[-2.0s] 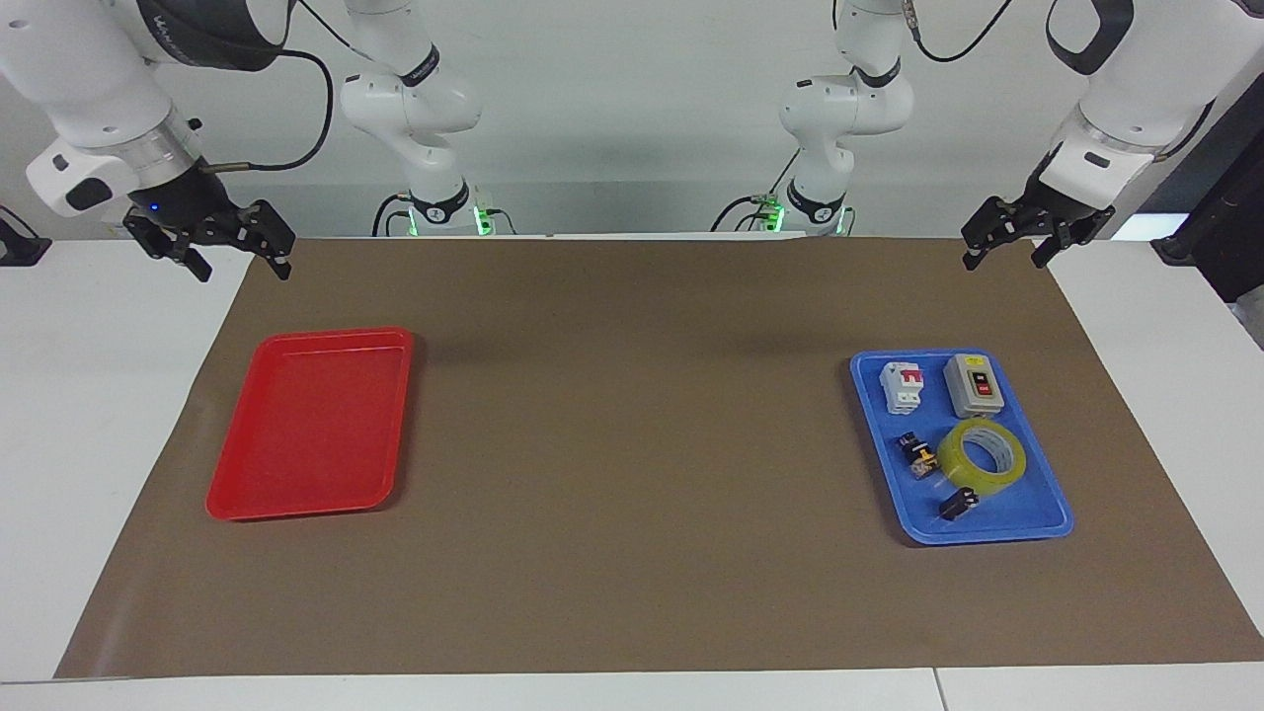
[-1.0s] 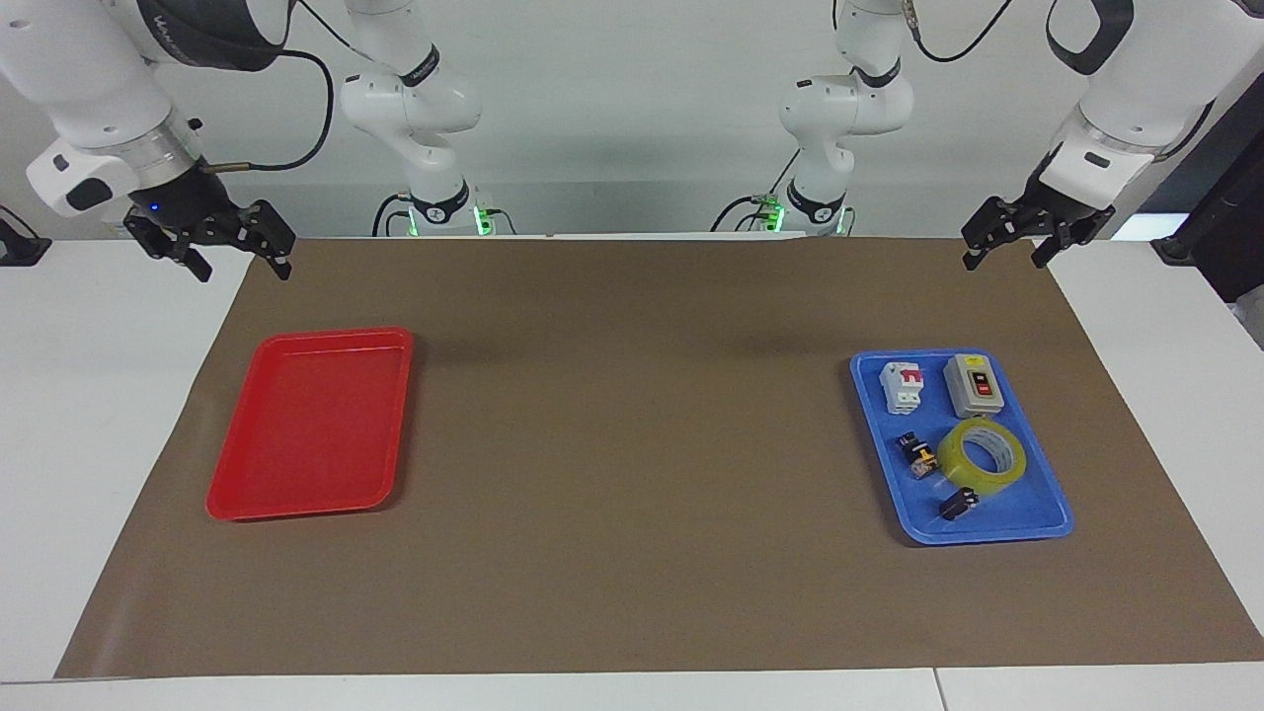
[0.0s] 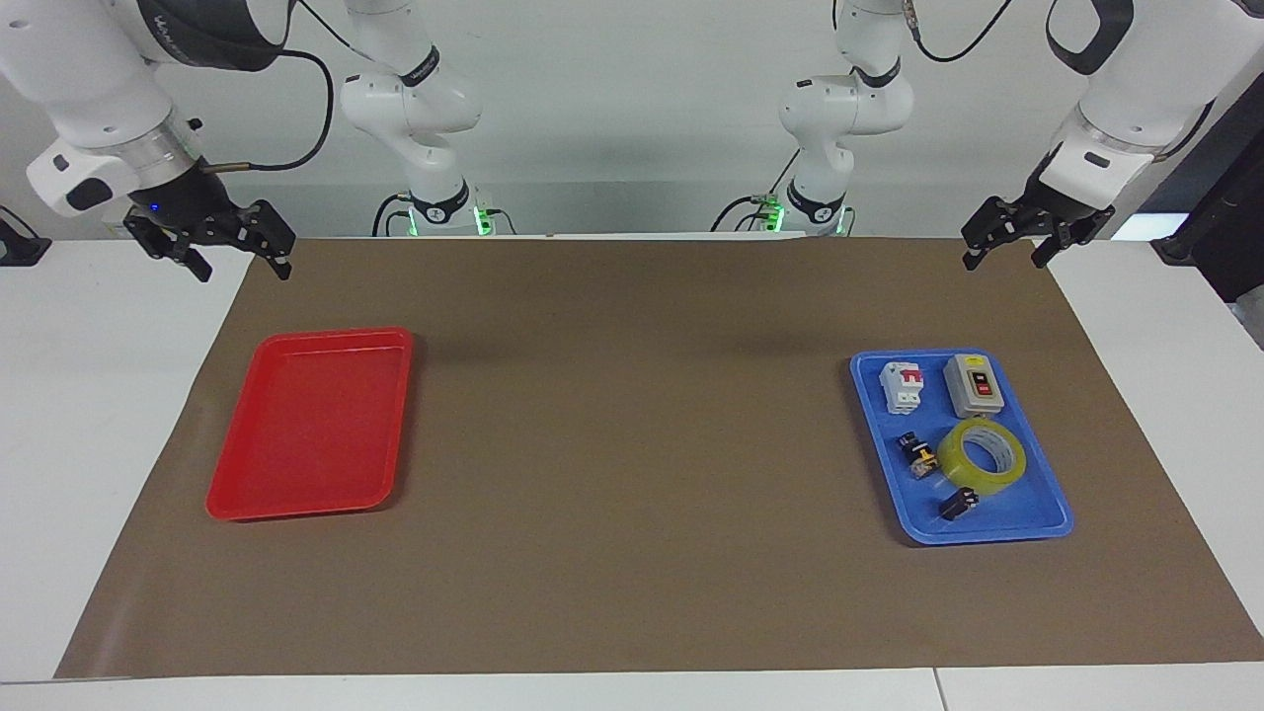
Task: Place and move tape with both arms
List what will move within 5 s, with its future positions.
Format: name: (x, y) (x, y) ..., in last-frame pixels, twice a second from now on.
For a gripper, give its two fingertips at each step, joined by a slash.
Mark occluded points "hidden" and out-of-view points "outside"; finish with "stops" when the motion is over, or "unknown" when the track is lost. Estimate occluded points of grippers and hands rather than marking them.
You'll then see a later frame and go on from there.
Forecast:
yellow tape roll: (982, 456) (982, 456) (982, 456) (982, 456) (982, 456) (982, 456) (982, 456) (982, 456) (982, 453) (964, 442) (866, 428)
robot's left gripper: (976, 262)/(1040, 259) (984, 263)/(1047, 259) (994, 280)/(1057, 276) (1006, 371)/(1067, 367) (1016, 425)/(1073, 420) (1000, 448)/(1054, 443) (991, 458)/(1042, 452) (980, 458)/(1028, 451) (995, 458)/(1007, 456) (1025, 427)/(1036, 425) (904, 423)/(916, 421)

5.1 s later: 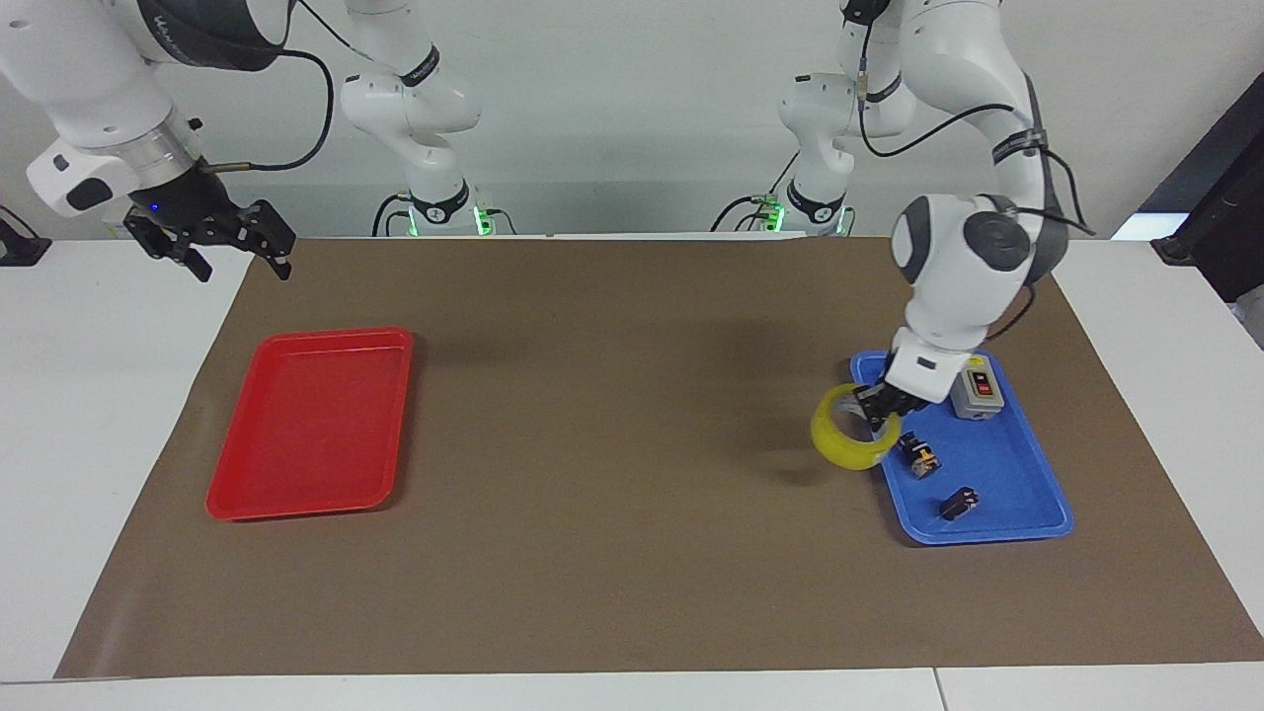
yellow tape roll: (855, 427) (710, 420) (644, 403) (639, 403) (638, 403) (638, 403) (638, 403) (638, 403) (636, 403) (612, 402) (479, 397)
robot's left gripper: (881, 427)/(893, 425) (732, 422)/(743, 419) (666, 406)/(678, 404) (658, 410)/(672, 407) (692, 390)/(746, 376) (853, 366)/(911, 355) (968, 303)/(1029, 297) (987, 294)/(1048, 287) (982, 295)/(1044, 289) (983, 292)/(1045, 286) (982, 282)/(1044, 276)
robot's right gripper: (208, 275)/(283, 273) (208, 274)/(283, 273) (193, 272)/(267, 272) (203, 276)/(278, 274) (297, 304)/(369, 298) (490, 389)/(553, 385) (570, 403)/(627, 399) (582, 404)/(633, 402) (591, 405)/(620, 404) (594, 403)/(606, 403) (411, 399)/(425, 396)

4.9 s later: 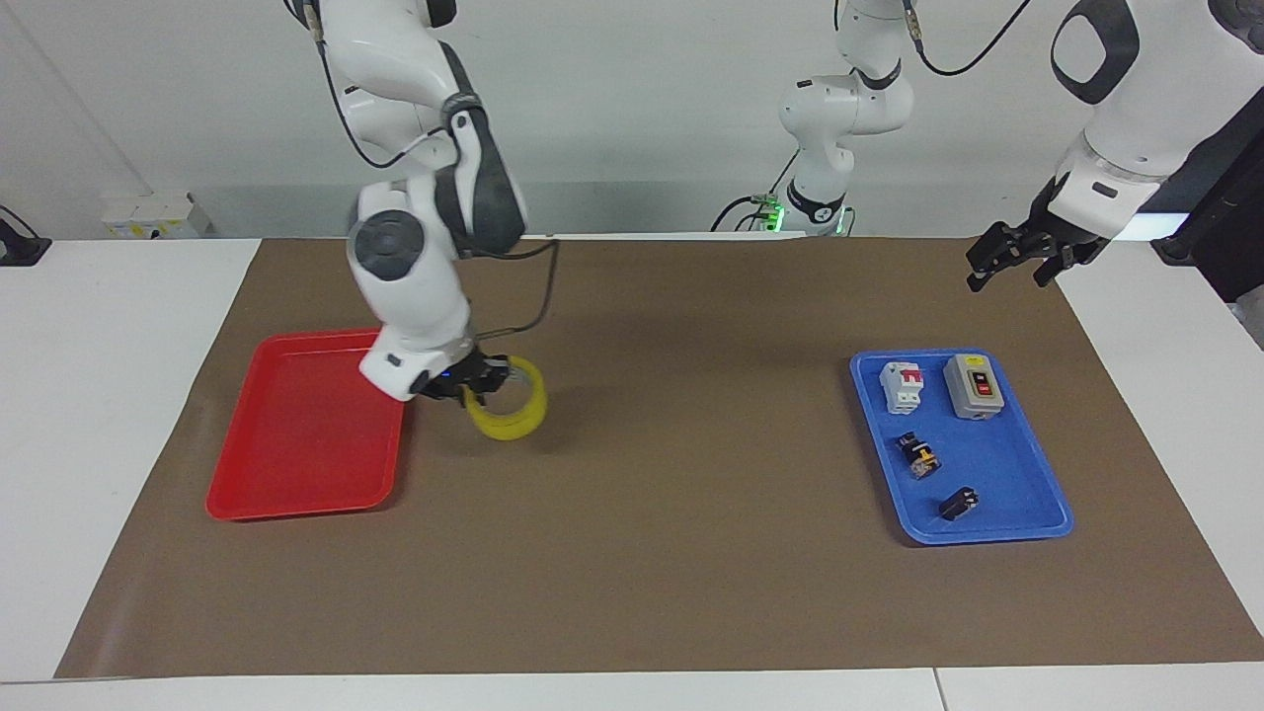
yellow tape roll: (506, 397) (357, 399) (314, 403) (324, 409) stops
robot's right gripper: (465, 402)/(479, 400) (294, 400)/(308, 397) (265, 413)/(279, 410) (289, 418)/(302, 415) (243, 413)/(302, 400) (247, 334)/(315, 334) (218, 276)/(292, 276) (184, 265)/(257, 269) (195, 272)/(270, 275) (196, 272)/(271, 274) (217, 275)/(293, 276)

